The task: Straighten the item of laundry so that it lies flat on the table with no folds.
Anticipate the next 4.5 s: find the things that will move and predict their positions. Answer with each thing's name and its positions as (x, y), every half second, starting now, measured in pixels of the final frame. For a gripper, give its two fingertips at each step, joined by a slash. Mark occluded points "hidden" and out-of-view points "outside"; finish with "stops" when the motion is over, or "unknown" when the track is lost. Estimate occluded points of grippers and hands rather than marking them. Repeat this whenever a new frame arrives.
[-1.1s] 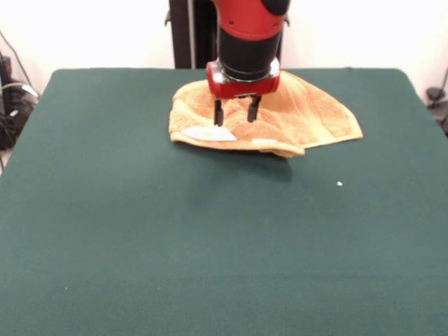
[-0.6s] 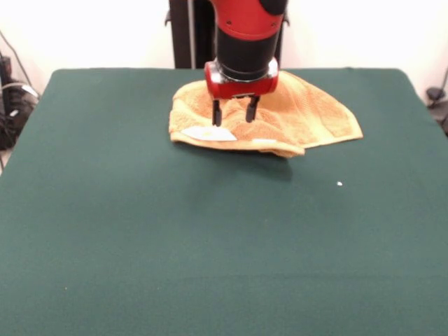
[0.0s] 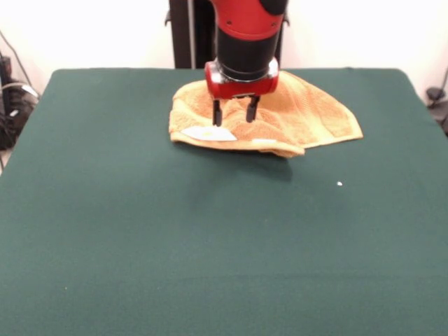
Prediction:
gripper: (250, 123)/(226, 125) (253, 122)/(230, 125) (264, 122)/(240, 126) (280, 120)/(256, 123) (292, 117)/(268, 120) (305, 111)/(281, 115) (325, 110)/(303, 115) (324, 123)/(302, 128) (320, 133)/(299, 137) (324, 130)/(302, 134)

